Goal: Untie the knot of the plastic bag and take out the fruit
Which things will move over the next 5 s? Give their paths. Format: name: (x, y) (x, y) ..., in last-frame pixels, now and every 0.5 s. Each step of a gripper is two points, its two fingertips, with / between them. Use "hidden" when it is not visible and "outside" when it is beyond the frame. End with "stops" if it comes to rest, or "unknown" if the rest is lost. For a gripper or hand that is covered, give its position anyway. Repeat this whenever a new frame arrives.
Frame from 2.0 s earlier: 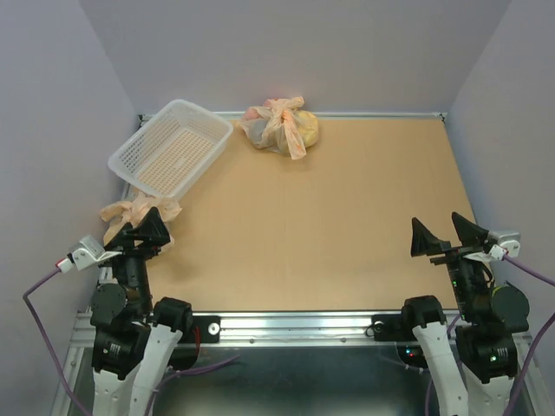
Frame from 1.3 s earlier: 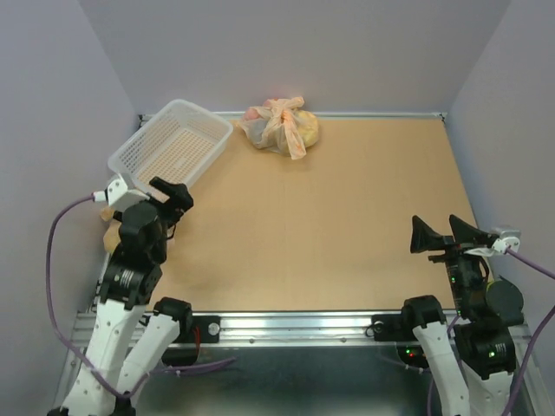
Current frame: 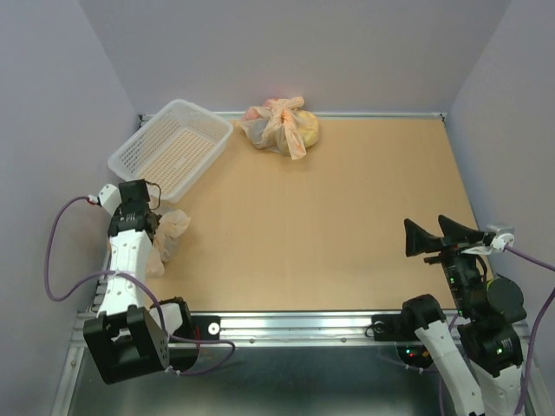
translucent peach plastic bag with yellow print: (156, 240) (201, 247) (297, 254) (319, 254) (319, 254) (320, 254) (333, 257) (342, 260) (340, 258) (317, 248) (298, 244)
robot's left gripper: (147, 228)/(147, 228) (200, 238)/(200, 238) (298, 235)/(298, 235) (315, 241)/(341, 246) (281, 225)/(301, 223) (289, 238)/(307, 237) (287, 243)/(306, 242) (316, 235)/(335, 238) (341, 243)/(341, 242) (289, 223)/(289, 223) (242, 221)/(242, 221)
robot's right gripper: (405, 218)/(435, 213) (408, 216)/(438, 213) (392, 211)/(422, 207) (354, 219)/(378, 210) (340, 230)/(357, 224) (315, 242)/(333, 237) (341, 259)/(341, 259) (347, 264)/(347, 264) (347, 262)/(347, 262) (352, 252)/(352, 252) (346, 228)/(354, 228)

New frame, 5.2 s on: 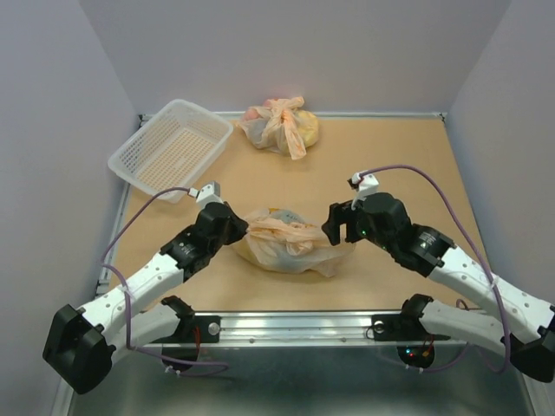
translucent peach plastic bag with yellow print: (290, 242) (287, 237) (284, 239) (282, 237) (283, 235) (287, 234) (286, 236) (286, 238) (286, 240) (278, 219) (279, 208)
robot's left gripper: (245, 223)/(245, 223) (249, 208)/(249, 208) (249, 209)/(249, 209) (247, 209)/(247, 209) (240, 213)/(240, 213) (231, 225)/(235, 223) (248, 186)/(276, 188) (250, 214)/(280, 213) (221, 231)/(231, 227) (219, 191)/(219, 191) (236, 190)/(236, 190)
robot's right gripper: (322, 225)/(345, 216) (290, 237)/(303, 218) (282, 243)/(286, 231) (297, 222)/(298, 220) (316, 203)/(316, 203) (347, 189)/(347, 189) (329, 200)/(329, 200) (339, 199)/(339, 199) (359, 200)/(359, 200) (357, 189)/(357, 189) (352, 174)/(352, 174)

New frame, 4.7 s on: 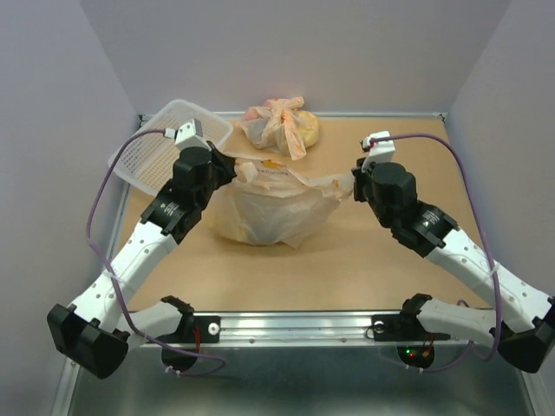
translucent peach plastic bag with yellow print: (274, 202) (281, 211) (281, 211) (282, 212) (285, 215) (285, 211) (284, 209) (282, 210) (279, 210) (279, 207) (278, 203)
robot's left gripper: (232, 160)/(232, 160) (236, 237)/(236, 237) (224, 229)/(243, 222) (204, 193)/(228, 189) (254, 203)/(275, 208) (277, 211)/(299, 223) (275, 208)/(297, 217) (292, 267)/(304, 273) (287, 281)/(305, 285) (277, 252)/(304, 254) (257, 238)/(284, 234)
robot's right gripper: (356, 171)/(356, 171) (344, 195)/(355, 191) (317, 193)/(343, 178) (293, 191)/(313, 170) (285, 210)/(291, 203) (288, 200)/(288, 200) (287, 199)/(287, 199) (294, 165)/(294, 165) (302, 160)/(302, 160) (303, 170)/(331, 163) (319, 194)/(347, 187)

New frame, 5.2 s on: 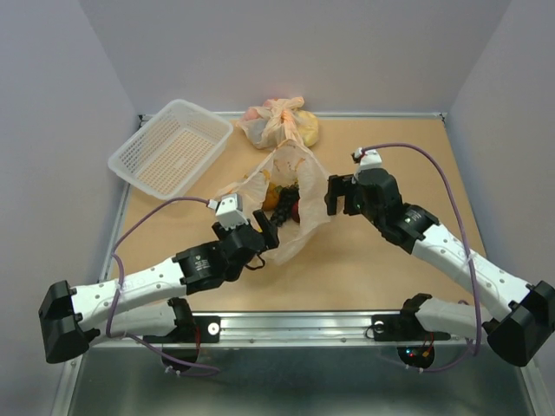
robot's left gripper: (248, 234)/(275, 227) (236, 217)/(264, 207) (232, 197)/(264, 188) (269, 211)/(301, 209) (261, 203)/(290, 197) (265, 201)/(294, 196) (254, 202)/(282, 198) (262, 202)/(289, 197) (237, 200)/(263, 191) (267, 202)/(295, 197) (256, 195)/(280, 188)
robot's right gripper: (326, 196)/(354, 191) (332, 199)/(361, 195) (330, 200)/(358, 195) (331, 199)/(358, 194) (314, 202)/(339, 196) (316, 201)/(319, 200) (328, 200)/(328, 200) (326, 203)/(326, 203) stops

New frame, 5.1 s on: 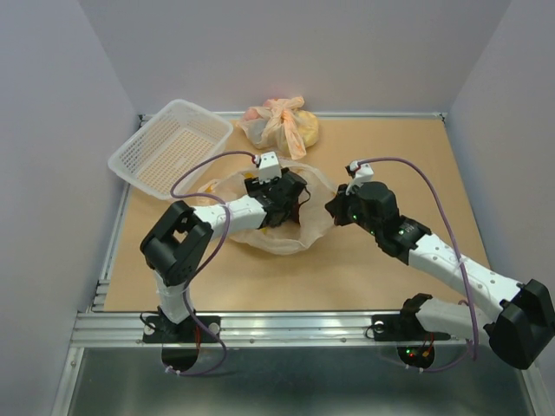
robot's left gripper: (258, 195)/(281, 189) (265, 199)/(278, 195) (269, 198)/(283, 195) (265, 172)/(282, 170) (174, 130)/(187, 122) (161, 160)/(181, 143) (207, 152)/(234, 140) (273, 210)/(300, 206) (267, 199)/(289, 186) (264, 192)/(283, 175) (260, 192)/(273, 177)
robot's right gripper: (325, 204)/(325, 204) (325, 205)/(325, 205) (329, 203)/(329, 203) (331, 202)/(331, 202) (330, 202)/(330, 202) (329, 203)/(329, 203) (330, 202)/(330, 202) (329, 204)/(329, 204) (327, 211)/(327, 211) (323, 214)/(323, 214) (319, 215)/(319, 215)

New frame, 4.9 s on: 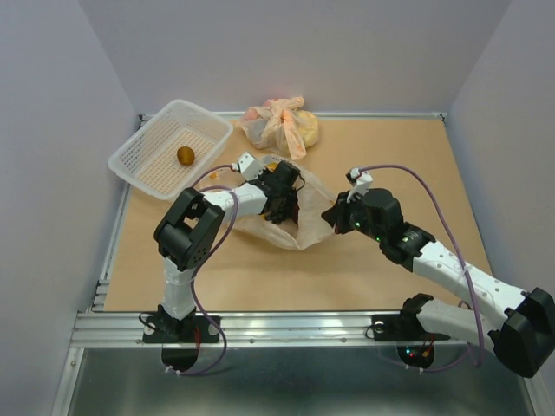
translucent peach plastic bag with yellow print: (271, 203) (271, 204) (274, 202) (276, 202) (275, 211) (274, 218) stops
long yellow fruit: (262, 210) (262, 210) hidden (262, 211) hidden hidden hidden hidden hidden hidden (229, 152)
robot's left gripper: (260, 192)/(277, 174) (267, 184)/(269, 182) (283, 195)/(283, 195) (284, 196)/(286, 196) (258, 222)/(275, 219) (245, 234)/(267, 225) (264, 220)/(284, 209) (247, 226)/(267, 217) (258, 224)/(271, 220) (284, 231)/(299, 230) (230, 166)/(244, 161)
robot's right gripper: (320, 215)/(320, 215) (320, 217)/(320, 217) (328, 210)/(328, 210) (334, 207)/(334, 207) (331, 212)/(331, 212) (331, 228)/(331, 228) (329, 230)/(329, 230) (331, 233)/(331, 233) (332, 233)/(332, 233) (335, 229)/(335, 229) (335, 229)/(335, 229)

